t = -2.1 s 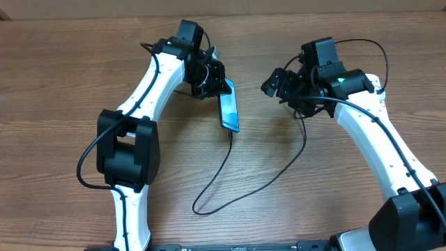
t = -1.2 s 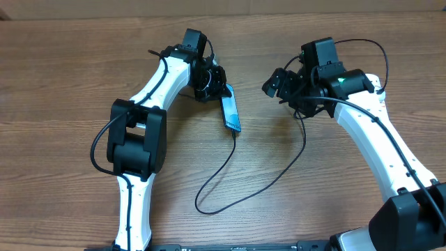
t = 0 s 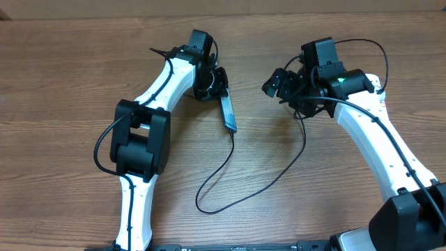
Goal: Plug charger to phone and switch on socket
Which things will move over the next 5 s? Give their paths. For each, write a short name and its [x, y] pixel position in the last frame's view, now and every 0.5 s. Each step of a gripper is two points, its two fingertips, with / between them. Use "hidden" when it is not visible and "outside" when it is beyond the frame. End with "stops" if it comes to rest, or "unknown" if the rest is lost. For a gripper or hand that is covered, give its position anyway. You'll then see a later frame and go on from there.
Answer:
robot's left gripper: [226, 94]/[227, 94] [224, 99]/[231, 96] [222, 102]/[231, 98] [222, 104]/[230, 100] [219, 107]/[234, 100] [205, 110]/[231, 98] [169, 92]/[205, 89] [159, 89]/[198, 87] stops
robot's right gripper: [266, 89]/[291, 103] [266, 89]/[291, 103] [266, 89]/[291, 103] [266, 89]/[291, 103] [266, 89]/[291, 103] [266, 90]/[292, 103] [264, 88]/[293, 103] [264, 91]/[293, 105] [325, 48]/[354, 69] [424, 49]/[440, 78] [408, 67]/[428, 90]

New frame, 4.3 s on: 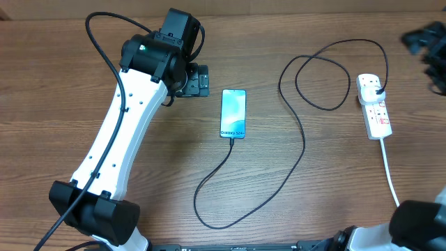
robot's right gripper: [408, 39]/[429, 68] [408, 63]/[424, 88] [401, 68]/[422, 89] [383, 73]/[405, 92] [378, 78]/[400, 96] [366, 83]/[388, 100] [362, 82]/[386, 98] [361, 87]/[384, 102] [360, 87]/[383, 103] [359, 86]/[381, 102] [358, 86]/[379, 102]

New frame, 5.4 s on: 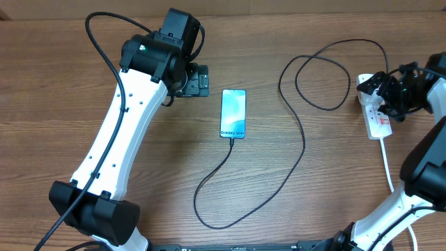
robot's left gripper: [159, 89]/[198, 87] [159, 89]/[198, 87] [159, 89]/[198, 87] [159, 89]/[198, 87] [159, 89]/[198, 87] [159, 89]/[198, 87] [159, 88]/[198, 86] [161, 74]/[199, 70] [152, 96]/[190, 91] [134, 108]/[171, 102] [124, 123]/[159, 120]
robot's right gripper: [360, 88]/[380, 107] [391, 69]/[416, 91] [393, 71]/[420, 93] stops

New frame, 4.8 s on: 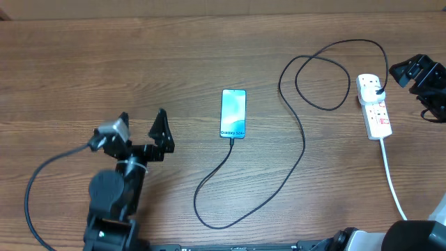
robot's left gripper: [127, 115]/[162, 111] [119, 130]/[153, 128] [120, 140]/[153, 137] [121, 149]/[153, 143] [123, 148]/[159, 147] stops

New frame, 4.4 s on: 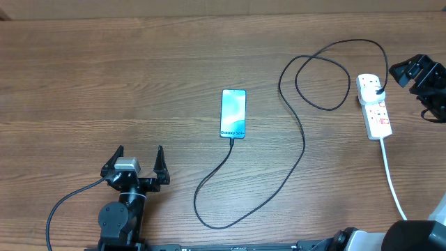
robot's right gripper: [393, 71]/[420, 94] [393, 71]/[420, 94] [393, 71]/[420, 94] [394, 63]/[423, 85] [353, 50]/[388, 57] [320, 81]/[356, 73] [313, 117]/[349, 107] [313, 133]/[349, 123] [312, 140]/[347, 132] [311, 144]/[346, 138] [311, 144]/[346, 138]

